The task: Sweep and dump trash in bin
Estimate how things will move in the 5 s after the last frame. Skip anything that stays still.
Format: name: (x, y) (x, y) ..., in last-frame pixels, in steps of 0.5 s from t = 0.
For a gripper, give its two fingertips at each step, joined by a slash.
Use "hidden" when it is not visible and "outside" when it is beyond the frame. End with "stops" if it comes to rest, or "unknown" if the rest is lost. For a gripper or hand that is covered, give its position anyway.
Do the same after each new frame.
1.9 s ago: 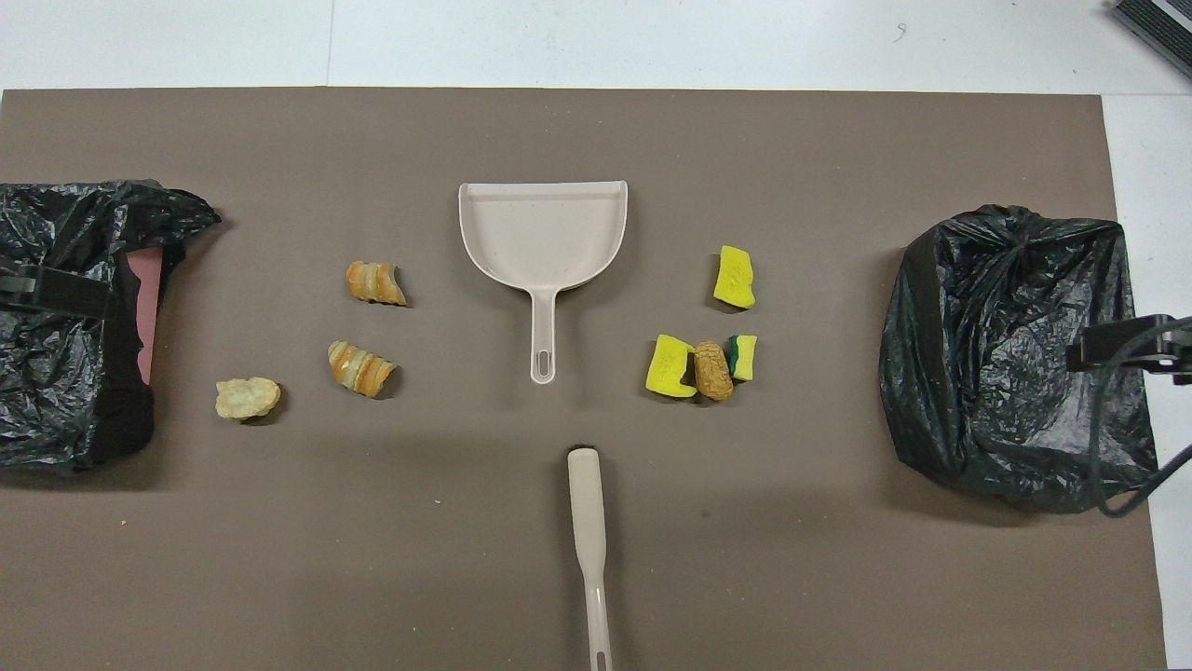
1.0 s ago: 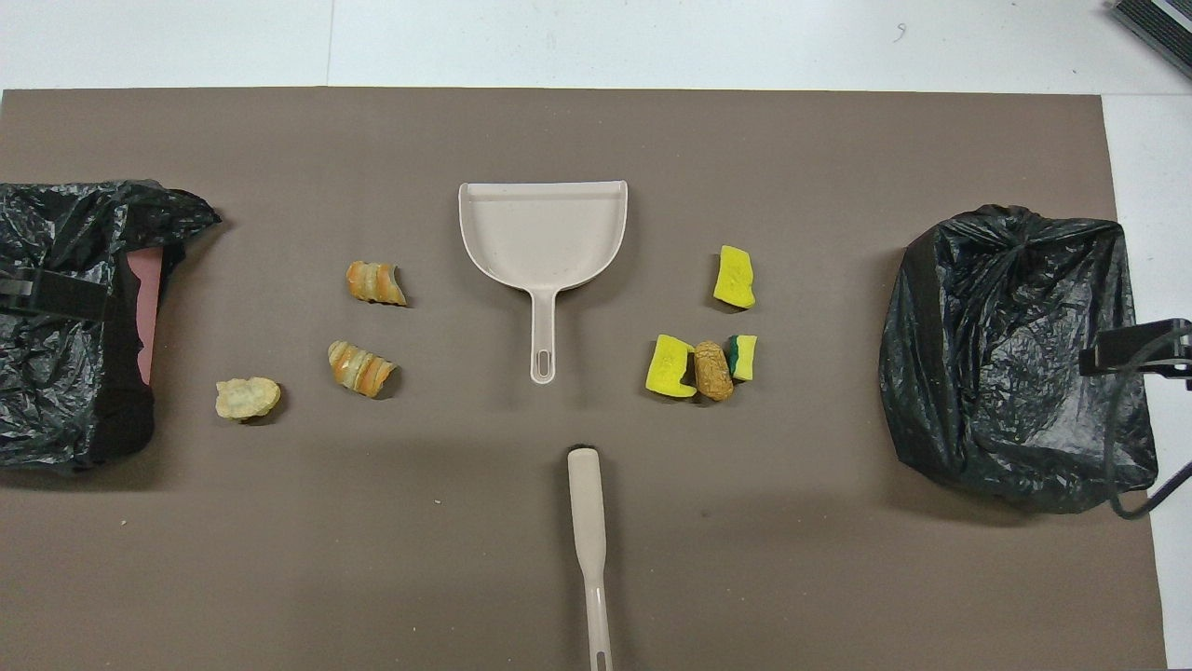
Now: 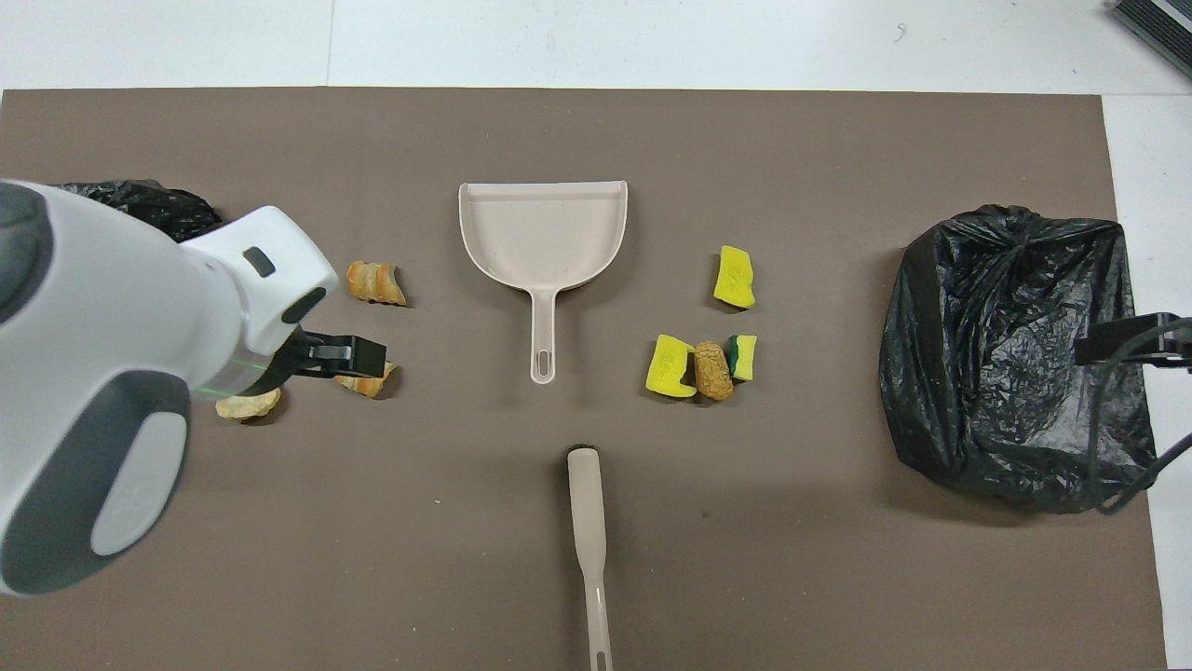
beige hand brush: (590, 559) (590, 559) (590, 559) (590, 559) (590, 559) (585, 561) (508, 544) (395, 524) (277, 488) (212, 478) (205, 474)
robot's left gripper: (362, 363)/(268, 359) (449, 438)/(362, 437) (563, 514)/(485, 517) (628, 585)/(556, 587) (633, 616)/(573, 617) (602, 605)/(578, 607) (538, 589)/(518, 592) (403, 563)/(381, 570) (302, 520)/(280, 531) (237, 511)/(215, 522) (232, 505)/(210, 516)
robot's right gripper: (1190, 358)/(1085, 351) (1190, 357)/(1084, 350) (1188, 357)/(1082, 350) (1188, 357)/(1082, 350) (1188, 357)/(1081, 350) (1171, 355)/(1065, 351) (1086, 355)/(985, 361) (905, 341)/(819, 347) (742, 326)/(665, 328) (629, 315)/(555, 314) (579, 330)/(509, 336)

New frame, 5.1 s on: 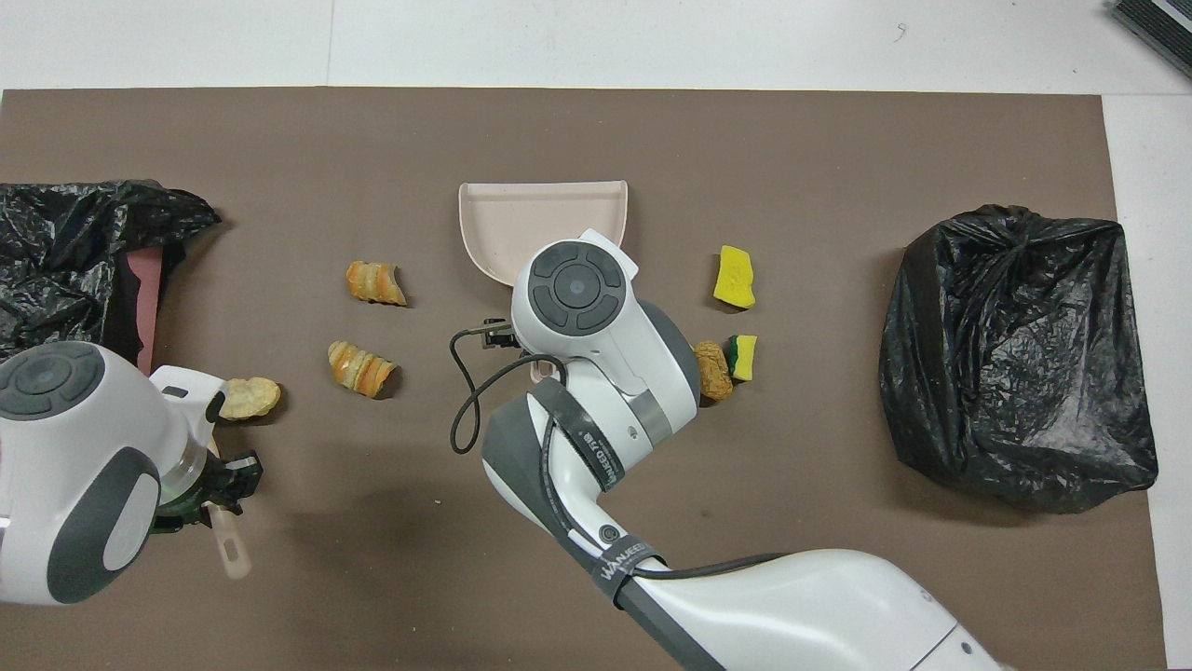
beige dustpan: (542, 257) (542, 257) (543, 256) (565, 250) (572, 284) (563, 322) (552, 348) stops
beige hand brush: (205, 473) (241, 463) (290, 447) (296, 438) (269, 437) (250, 440) (277, 436) (341, 431) (414, 425) (430, 425) (385, 381)
long striped croissant piece: (361, 369) (361, 369) (377, 364) (383, 363) (384, 363) (384, 363) (384, 363) (429, 370) (470, 375) (489, 383) (508, 385)
pale bread piece: (246, 397) (271, 386) (313, 364) (325, 357) (326, 356) (326, 356) (326, 356) (377, 354) (446, 334) (475, 338) (496, 342)
robot's left gripper: (232, 506)/(211, 516) (268, 494)/(248, 504) (319, 478)/(300, 487) (325, 469)/(305, 477) (286, 471)/(265, 478) (259, 478)/(238, 484) (291, 472)/(270, 476) (361, 464)/(342, 469) (444, 461)/(425, 466) (478, 462)/(458, 465) (407, 424)/(387, 425)
robot's right gripper: (580, 331)/(510, 337) (581, 332)/(517, 341) (564, 336)/(541, 339) (599, 328)/(575, 335) (655, 358)/(638, 376) (657, 351)/(649, 374) (646, 361)/(640, 384) stops

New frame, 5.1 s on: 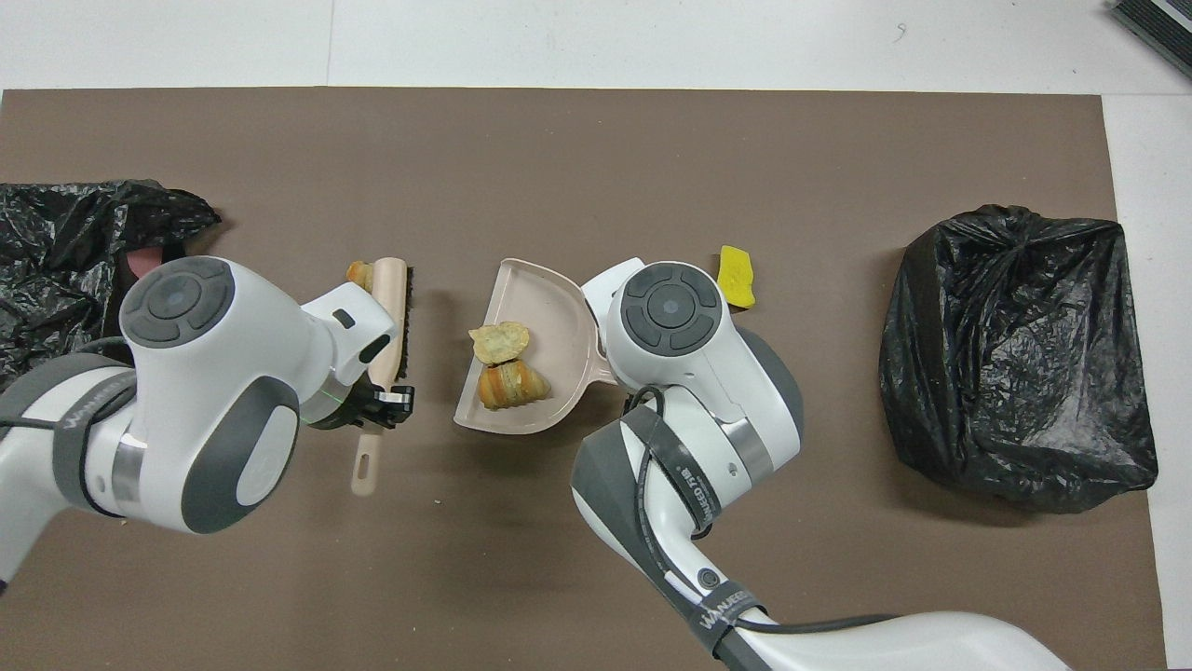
beige dustpan: (551, 350) (544, 354) (540, 356) (540, 356) (540, 356) (542, 356) (570, 345) (680, 312) (858, 318) (1083, 359) (1161, 382)
beige hand brush: (378, 375) (298, 324) (284, 313) (375, 365) (436, 399) (428, 398) (400, 400) (400, 428) (461, 491) (512, 558) (512, 561)
small striped croissant piece: (374, 281) (374, 281) (374, 281) (443, 304) (508, 323) (517, 324) (548, 311) (661, 273) (830, 276) (1037, 319) (1102, 344)
long striped croissant piece: (510, 386) (505, 388) (503, 390) (501, 391) (499, 393) (502, 393) (531, 382) (632, 349) (802, 356) (1030, 403) (1114, 428)
pale bread piece: (499, 343) (494, 346) (492, 347) (508, 349) (535, 353) (545, 356) (576, 345) (687, 316) (861, 323) (1084, 364) (1153, 385)
robot's left gripper: (385, 415)/(364, 415) (269, 350)/(249, 347) (284, 356)/(266, 351) (375, 412)/(358, 405) (441, 442)/(424, 437) (423, 439)/(405, 435) (382, 444)/(362, 444) (438, 481)/(417, 484) (507, 575)/(486, 578) (527, 607)/(507, 609) (525, 597)/(493, 601)
robot's right gripper: (644, 368)/(638, 391) (642, 373)/(635, 396) (637, 378)/(630, 400) (635, 380)/(628, 402) (635, 380)/(628, 403) (637, 380)/(629, 403) (709, 363)/(699, 386) (856, 352)/(842, 377) (1055, 375)/(1039, 401) outside outside

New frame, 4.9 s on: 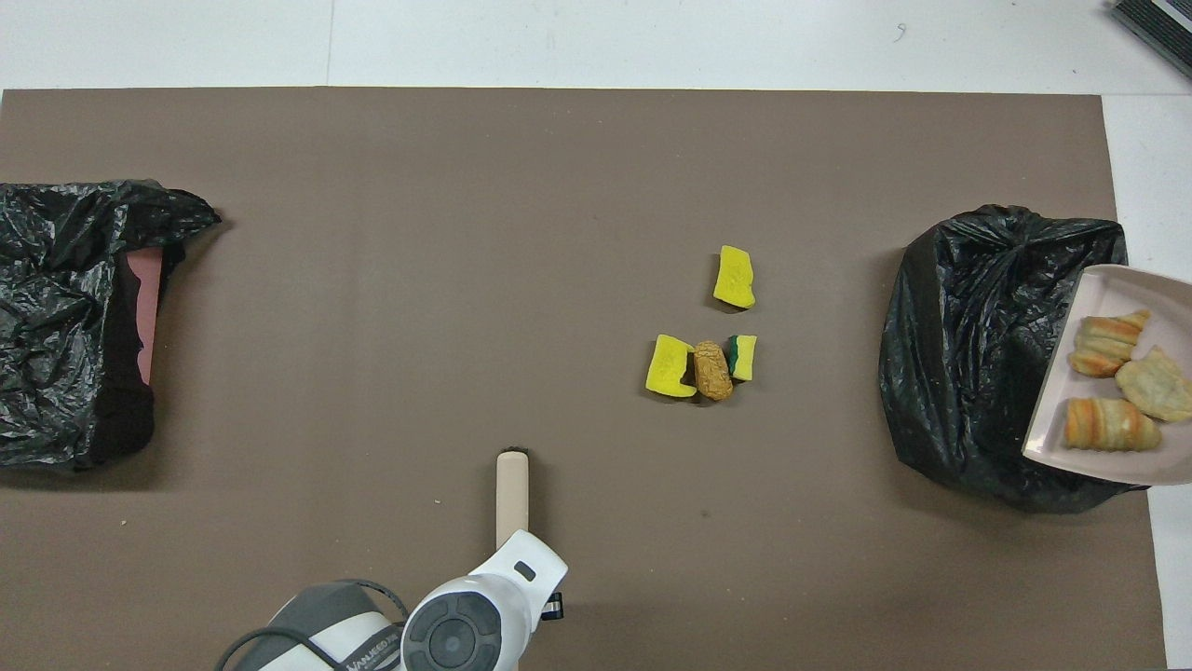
beige dustpan: (1159, 380) (1177, 391) (1184, 397) (1186, 402) (1047, 338) (881, 294) (731, 277) (600, 265) (526, 253) stops
small striped croissant piece: (1108, 341) (1067, 359) (1014, 383) (1015, 381) (1015, 380) hidden hidden (1015, 380) stops
long striped croissant piece: (1112, 425) (1125, 445) (1067, 424) (1060, 423) (1060, 423) hidden hidden (1060, 423) stops
pale bread piece: (1157, 384) (1135, 393) (1066, 381) (1072, 370) hidden hidden hidden (1073, 369) stops
robot's left gripper: (525, 603)/(499, 606) (527, 528)/(458, 537) (463, 435)/(387, 441) (329, 362)/(240, 356) (212, 319)/(110, 305) (151, 299)/(45, 281) (153, 299)/(48, 281) (154, 301)/(49, 282) (156, 308)/(52, 289) (164, 301)/(60, 282) (244, 281)/(151, 257)
robot's right gripper: outside outside outside outside outside (977, 382)/(948, 400) (732, 367)/(705, 372) (585, 346)/(561, 346) (528, 330)/(505, 328) (526, 329)/(502, 328) (546, 308)/(497, 304)

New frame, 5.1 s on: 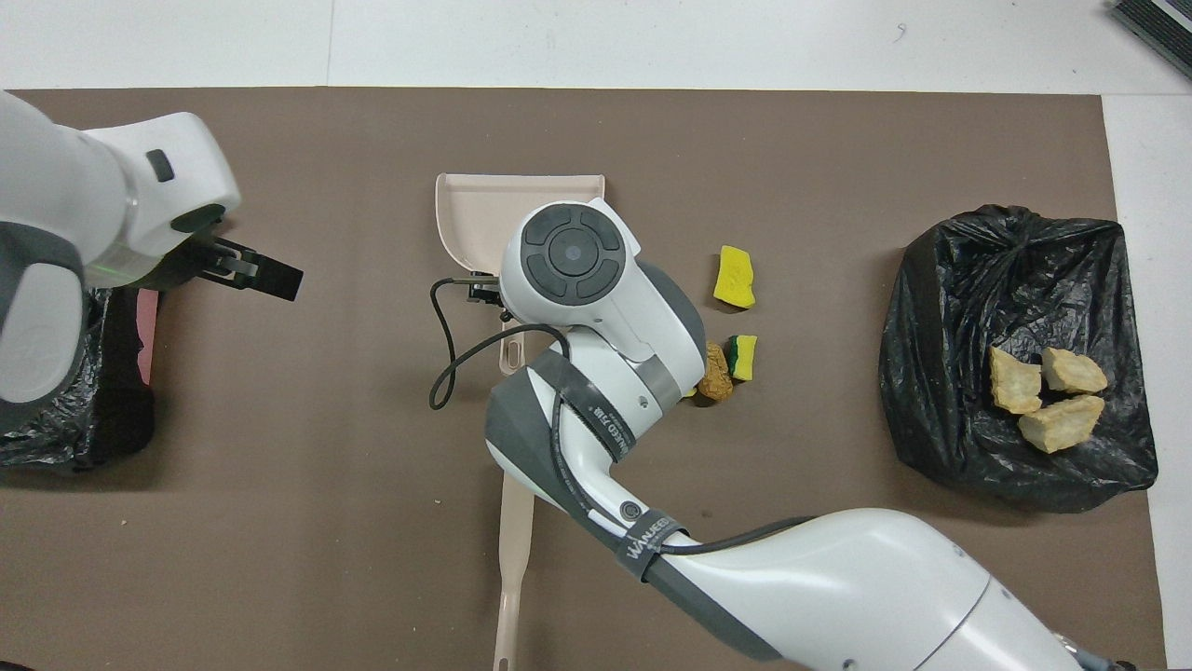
beige dustpan: (520, 250) (520, 250) (520, 250) (520, 250) (518, 249) (515, 248) (511, 244) (482, 255) (463, 297) (466, 329) (477, 349)
beige hand brush: (514, 561) (514, 561) (514, 561) (514, 561) (514, 561) (514, 561) (517, 561) (549, 559) (650, 509) (751, 457) (832, 419)
robot's left gripper: (282, 282)/(193, 255) (417, 279)/(336, 263) (494, 284)/(420, 278) (540, 315)/(471, 315) (531, 317)/(485, 317) (519, 317)/(496, 317) (484, 312)/(461, 307) (398, 315)/(382, 297) (364, 330)/(358, 308) (368, 357)/(364, 334) (394, 384)/(392, 362)
robot's right gripper: (563, 303)/(497, 297) (591, 372)/(514, 368) (563, 570)/(486, 571) (548, 650)/(473, 649) (551, 646)/(479, 643) (537, 646)/(491, 644) (528, 645)/(507, 645) (556, 639)/(535, 639) (664, 602)/(641, 602) (818, 500)/(795, 500) (837, 493)/(815, 494)

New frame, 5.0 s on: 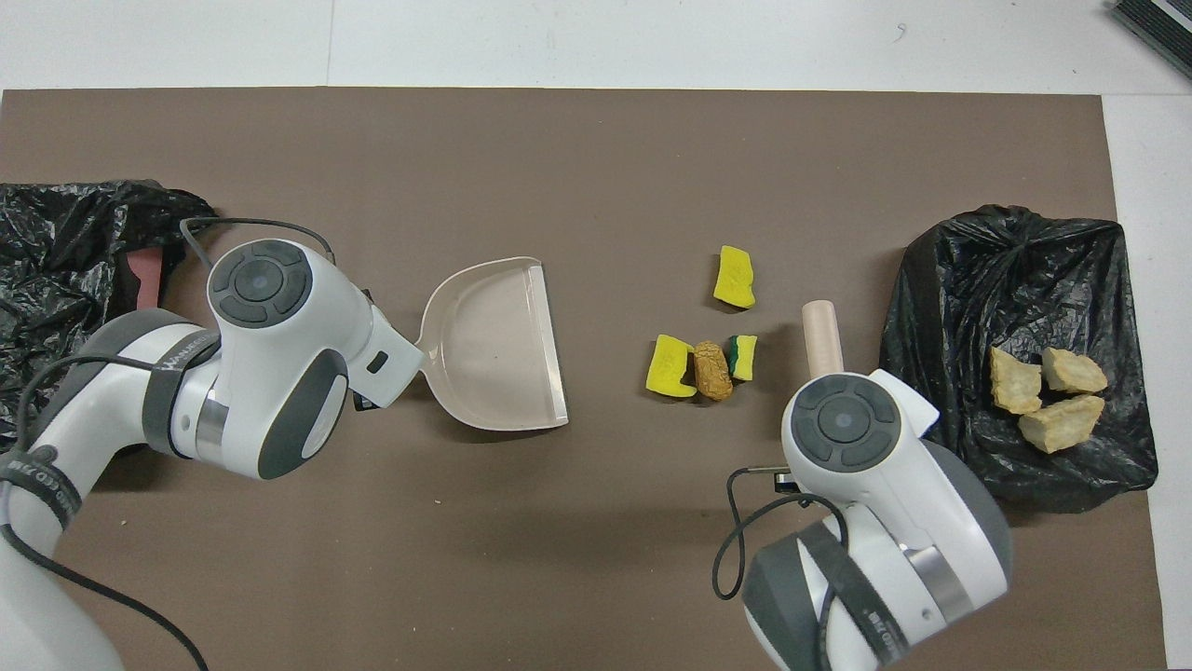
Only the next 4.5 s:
beige hand brush: (832, 419) (713, 415) (603, 393) (606, 401) (657, 415) (653, 431) (612, 430) (601, 415) (696, 397) (825, 317)
yellow sponge piece: (669, 367) (620, 368) (534, 371) (517, 376) (511, 384) (509, 388) (494, 384) (473, 378) stops
brown nugget: (712, 371) (663, 383) (575, 405) (567, 411) (569, 410) (570, 410) (547, 411) (516, 411) stops
green and yellow sponge piece: (741, 356) (678, 344) (567, 324) (503, 325) stops
robot's right gripper: (837, 493)/(815, 494) (735, 484)/(715, 486) (615, 461)/(595, 461) (553, 457)/(534, 454) (659, 494)/(638, 495) (700, 511)/(679, 514) (585, 493)/(565, 492) (628, 502)/(607, 504) (761, 460)/(740, 464) (872, 366)/(850, 373)

